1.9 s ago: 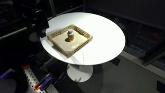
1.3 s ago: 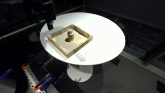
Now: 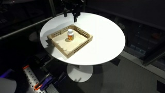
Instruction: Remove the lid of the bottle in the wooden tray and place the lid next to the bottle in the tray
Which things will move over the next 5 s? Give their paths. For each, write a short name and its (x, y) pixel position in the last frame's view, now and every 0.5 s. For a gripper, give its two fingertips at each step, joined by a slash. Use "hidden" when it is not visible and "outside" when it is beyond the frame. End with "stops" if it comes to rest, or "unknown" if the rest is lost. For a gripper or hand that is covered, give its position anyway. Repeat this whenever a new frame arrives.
white bottle lid: (70, 31) (70, 31) (70, 31) (70, 31) (70, 31) (70, 31) (70, 31) (70, 31) (71, 30) (71, 29) (70, 27)
gripper: (75, 22)/(66, 18) (77, 24)/(68, 19) (77, 24)/(68, 20) (74, 28)/(66, 24) (73, 31)/(65, 27) (73, 32)/(65, 28) (73, 33)/(66, 30) (73, 33)/(67, 30) (73, 32)/(69, 30) (73, 31)/(69, 29) (73, 29)/(69, 27)

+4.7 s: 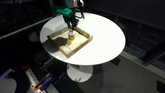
white bottle lid: (71, 28) (70, 26) (74, 27) (78, 31) (80, 35) (78, 37) (76, 37) (75, 36) (75, 36) (76, 37) (76, 40)
gripper: (73, 30)/(70, 29) (72, 28)/(68, 26) (76, 29)/(73, 27) (81, 32)/(77, 30) (82, 37)/(78, 35) (80, 39)/(77, 37) (78, 38)/(75, 36) (77, 37)/(73, 35) (76, 37)/(73, 35) (78, 38)/(74, 36) (80, 38)/(73, 34)

